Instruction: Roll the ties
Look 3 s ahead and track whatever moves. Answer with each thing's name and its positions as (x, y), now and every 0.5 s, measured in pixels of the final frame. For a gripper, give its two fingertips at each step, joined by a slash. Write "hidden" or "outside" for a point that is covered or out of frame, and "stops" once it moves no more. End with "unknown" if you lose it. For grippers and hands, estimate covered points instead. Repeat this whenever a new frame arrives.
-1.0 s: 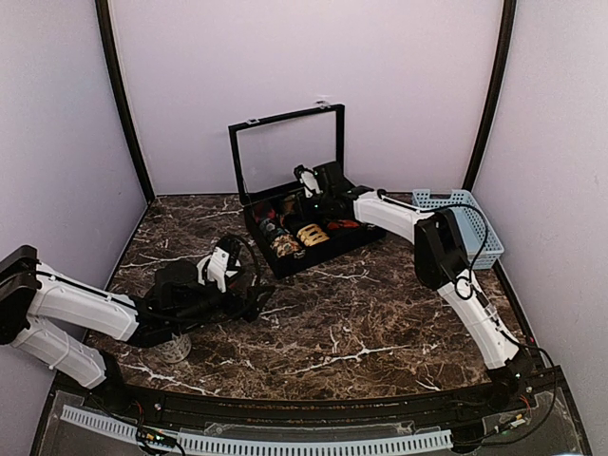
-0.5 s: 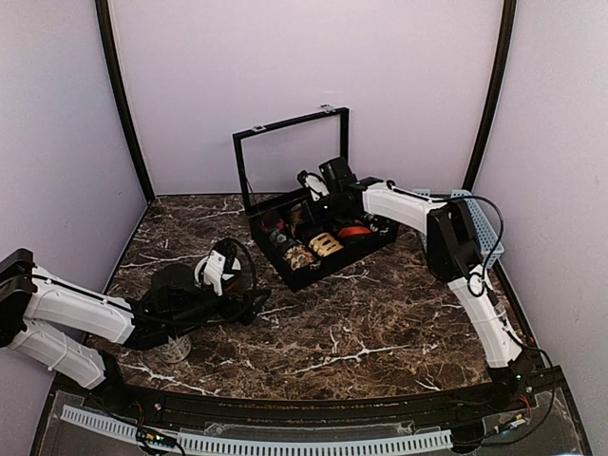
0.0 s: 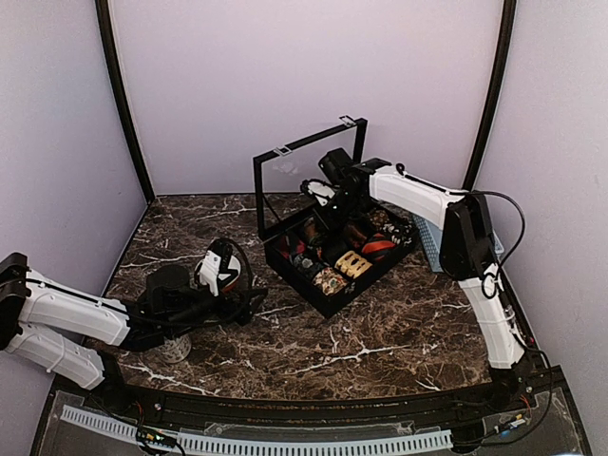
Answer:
robot's left gripper: (239, 274)/(267, 291) (237, 276)/(265, 293) (237, 276)/(265, 294) (236, 276)/(264, 294) (238, 257)/(270, 273) (245, 245)/(279, 259) (278, 274)/(312, 290)
robot's right gripper: (317, 230)/(319, 229) (312, 239)/(319, 232) (312, 239)/(322, 230) (308, 229)/(324, 218) (318, 207)/(345, 197) (348, 207)/(378, 200) (375, 258)/(402, 253)

